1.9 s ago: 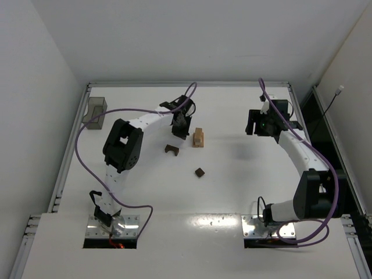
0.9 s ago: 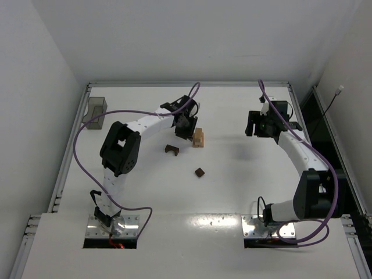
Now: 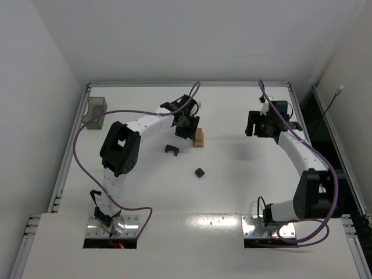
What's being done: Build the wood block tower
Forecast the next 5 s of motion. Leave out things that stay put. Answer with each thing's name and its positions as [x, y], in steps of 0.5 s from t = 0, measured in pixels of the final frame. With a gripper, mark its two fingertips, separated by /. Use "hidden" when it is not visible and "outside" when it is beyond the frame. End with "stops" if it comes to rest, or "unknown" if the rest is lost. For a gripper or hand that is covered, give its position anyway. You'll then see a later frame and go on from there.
robot's left gripper: [189, 139]/[194, 140] [190, 138]/[192, 139] [160, 134]/[165, 134] [164, 143]/[168, 143] [163, 147]/[166, 148] [165, 149]/[168, 150] [168, 149]/[171, 150] [168, 151]/[172, 152] [170, 152]/[174, 153] [171, 150]/[175, 151] [173, 149]/[174, 150]
robot's right gripper: [246, 132]/[258, 132] [246, 132]/[257, 132] [235, 136]/[245, 132] stops

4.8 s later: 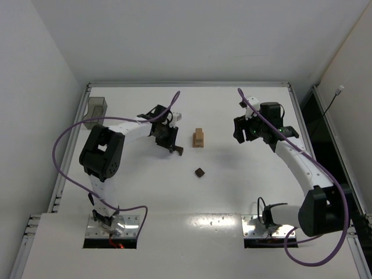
dark brown arch block: [177, 149] [171, 143] [176, 135] [182, 128] [188, 130] [193, 134] [195, 134] [196, 132] [197, 132] [198, 134] [198, 135]
robot's left gripper: [172, 149]/[175, 150] [169, 149]/[170, 149] [161, 121]/[163, 122] [175, 129]/[177, 130] [184, 129]/[185, 130] [185, 131]/[186, 133] [187, 132]/[188, 134] [187, 130]/[189, 131] [189, 130]/[190, 132] stops
robot's right gripper: [234, 135]/[244, 130] [230, 136]/[239, 131] [206, 126]/[210, 123] [209, 124]/[211, 113] [209, 132]/[210, 124] [204, 131]/[203, 124] [199, 137]/[199, 130] [199, 138]/[199, 133] stops

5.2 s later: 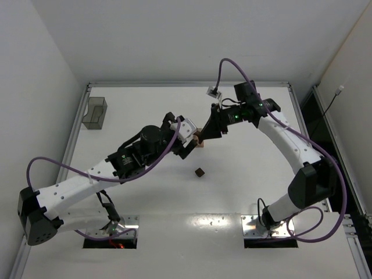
dark brown arch block: [198, 137] [213, 138] hidden hidden hidden hidden hidden hidden hidden hidden hidden
robot's left gripper: [185, 125]/[197, 140] [155, 116]/[176, 127] [136, 116]/[157, 119] [137, 119]/[159, 121] [139, 120]/[160, 122] [139, 120]/[160, 122] [140, 120]/[161, 122] [141, 121]/[162, 122] stops
robot's right gripper: [199, 138]/[199, 136] [214, 143]/[217, 141] [208, 136]/[212, 136] [199, 129]/[203, 129] [196, 129]/[201, 128] [196, 132]/[200, 132] stops

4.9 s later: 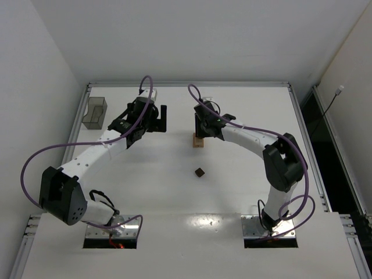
robot's left gripper: [143, 122]/[163, 124] [143, 122]/[164, 124] [143, 122]/[164, 124] [144, 122]/[164, 124] [144, 122]/[165, 125] [144, 123]/[165, 125] [144, 123]/[165, 125] [145, 123]/[165, 125] [145, 123]/[165, 125] [144, 131]/[164, 134] [176, 162]/[188, 174]
robot's right gripper: [198, 134]/[203, 133] [197, 133]/[202, 133] [196, 134]/[201, 133] [197, 133]/[202, 132] [197, 132]/[201, 132] [195, 132]/[200, 132] [195, 133]/[199, 132] [195, 135]/[200, 134] [189, 137]/[205, 134] [198, 133]/[215, 125] [256, 132]/[273, 126]

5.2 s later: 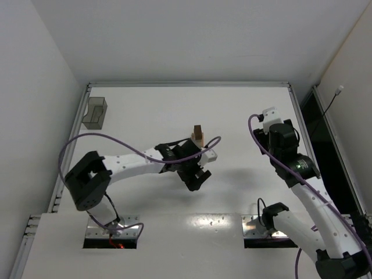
small dark brown block: hidden hidden hidden hidden hidden [209, 134] [199, 125] [195, 125] [196, 127] [199, 129] [199, 127]
robot's left gripper: [189, 174]/[198, 188] [193, 165]/[203, 180] [198, 165]/[206, 177] [198, 170]/[203, 177] [203, 169]/[206, 173] [209, 136]/[211, 136] [198, 124]/[197, 122] [196, 129]/[195, 126] [198, 132]/[197, 129] [200, 133]/[199, 130] [201, 130]/[199, 128]
robot's right gripper: [266, 139]/[283, 134] [269, 142]/[285, 138] [269, 142]/[286, 139] [270, 141]/[286, 138] [265, 139]/[281, 136] [250, 138]/[267, 130] [227, 151]/[237, 135] [211, 146]/[213, 131] [205, 139]/[209, 124] [201, 136]/[206, 122] [197, 137]/[202, 123]

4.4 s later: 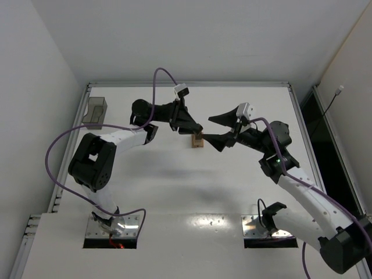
small dark brown block: [199, 129] [199, 128] [199, 126] [199, 125] [199, 124] [199, 124] [201, 122] [200, 121] [198, 125] stops
robot's left gripper: [200, 133]/[199, 130] [201, 130]/[199, 128] [200, 129]/[199, 127] [201, 129]/[199, 126] [201, 129]/[200, 125] [193, 123]/[191, 114] [151, 119]/[167, 111] [138, 123]/[157, 118] stops
robot's right gripper: [201, 136]/[207, 121] [197, 137]/[202, 123] [197, 135]/[202, 122] [197, 131]/[201, 124] [198, 129]/[200, 124] [200, 129]/[202, 124] [201, 118]/[205, 116] [198, 120]/[202, 121] [196, 125]/[200, 126] stops

